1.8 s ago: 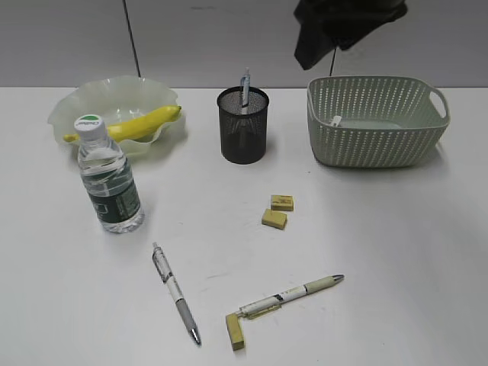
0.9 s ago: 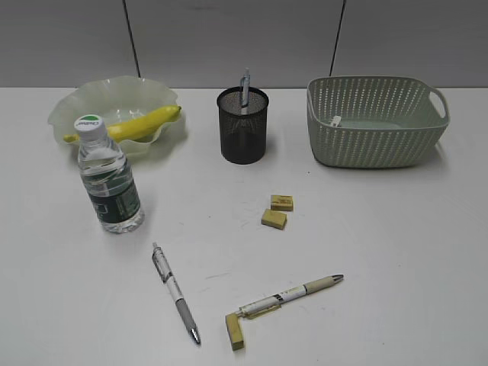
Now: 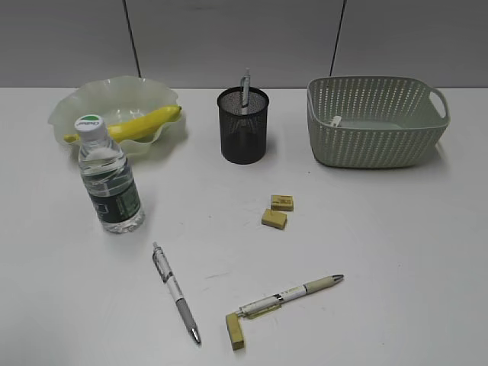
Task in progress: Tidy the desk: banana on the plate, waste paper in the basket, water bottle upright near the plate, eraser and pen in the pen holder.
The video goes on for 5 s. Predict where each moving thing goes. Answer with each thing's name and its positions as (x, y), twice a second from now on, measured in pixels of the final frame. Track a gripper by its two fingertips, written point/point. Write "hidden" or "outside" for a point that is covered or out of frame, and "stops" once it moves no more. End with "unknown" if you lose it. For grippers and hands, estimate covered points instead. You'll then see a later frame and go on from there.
white pen with grey grip: (176, 294) (176, 294) (176, 294) (176, 294) (176, 294) (176, 294) (176, 294) (184, 277) (210, 201) (244, 79) (247, 35)
robot's left gripper: outside (9, 258)/(47, 251) (92, 286)/(129, 261) (146, 281)/(180, 258) (155, 294)/(186, 272) (158, 289)/(187, 272) (156, 293)/(185, 277) (173, 278)/(180, 274) (216, 204)/(223, 200) (239, 71)/(246, 68) (238, 26)/(244, 24)

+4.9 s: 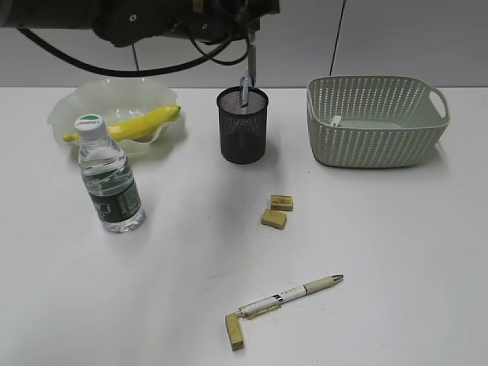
white pen with grey grip: (251, 34) (230, 37) (233, 69) (236, 91) (239, 113) stops
robot's left gripper: (246, 25)/(253, 23) (225, 31)/(231, 30) (231, 63)/(236, 62) (234, 69)/(251, 69) (222, 23)/(244, 21) outside (131, 50)/(157, 58) outside/(25, 7) outside outside outside

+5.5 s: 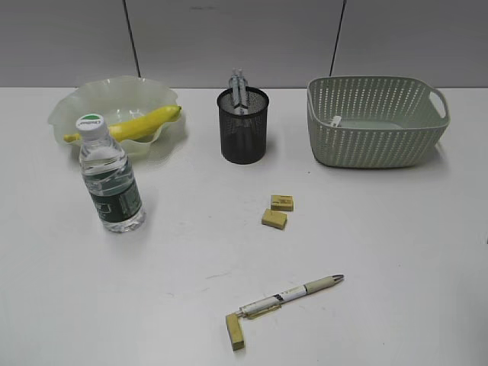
white pen with beige grip: (290, 296) (290, 296) (290, 296) (290, 296) (290, 296) (290, 296) (289, 289) (278, 208) (265, 120) (253, 45) (239, 55)
robot's right gripper: outside (389, 239)/(386, 178) (351, 227)/(355, 173) (337, 280)/(326, 221) (297, 293)/(290, 255) (293, 311)/(285, 280) (290, 293)/(288, 285) (232, 163)/(234, 154) (258, 63)/(265, 59) (251, 40)/(258, 40) (241, 52)/(247, 51)

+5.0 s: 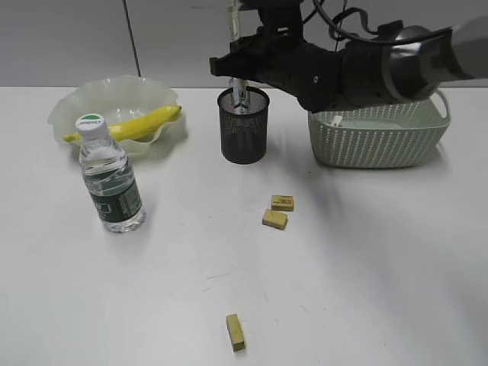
white pen with beige grip: (238, 53) (250, 71) (252, 109) (253, 113) stops
robot's left gripper: outside outside outside outside outside outside outside outside outside (148, 236)/(172, 261) (217, 265)/(241, 304)
robot's right gripper: (239, 51)/(246, 50) (250, 67)/(256, 66) (241, 78)/(264, 74) (237, 55)/(268, 50) (303, 78)/(337, 62) (438, 174)/(478, 147) outside outside stops

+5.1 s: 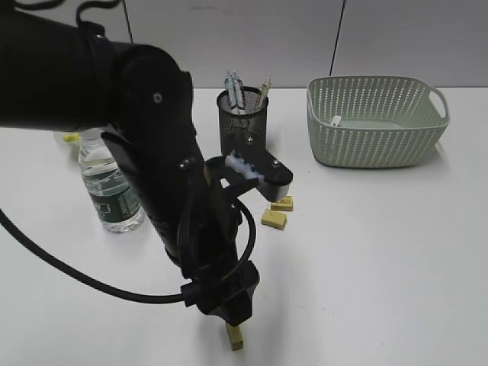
robot's left gripper: (214, 273)/(239, 315) (214, 286)/(226, 338) (221, 298)/(228, 350) (229, 308)/(240, 358) (229, 309)/(234, 332) (250, 257)/(257, 279) (257, 101)/(268, 119) (253, 43)/(267, 57) (253, 87)/(265, 99) (246, 76)/(264, 91) (242, 37)/(262, 53)

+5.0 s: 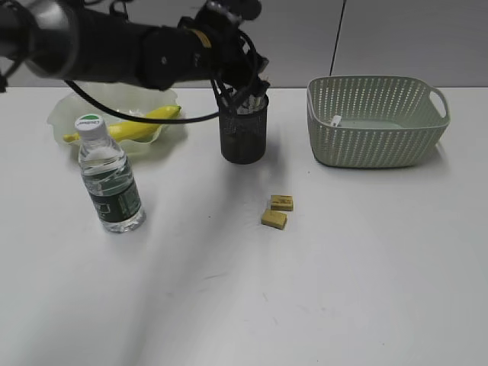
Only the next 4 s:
robot's left gripper: (243, 44)/(263, 60) outside/(217, 13) outside/(73, 6) outside outside stops
robot's right gripper: outside outside outside outside outside (398, 166)/(428, 132) (313, 168)/(324, 146) (295, 199)/(301, 178) (282, 201)/(288, 182)

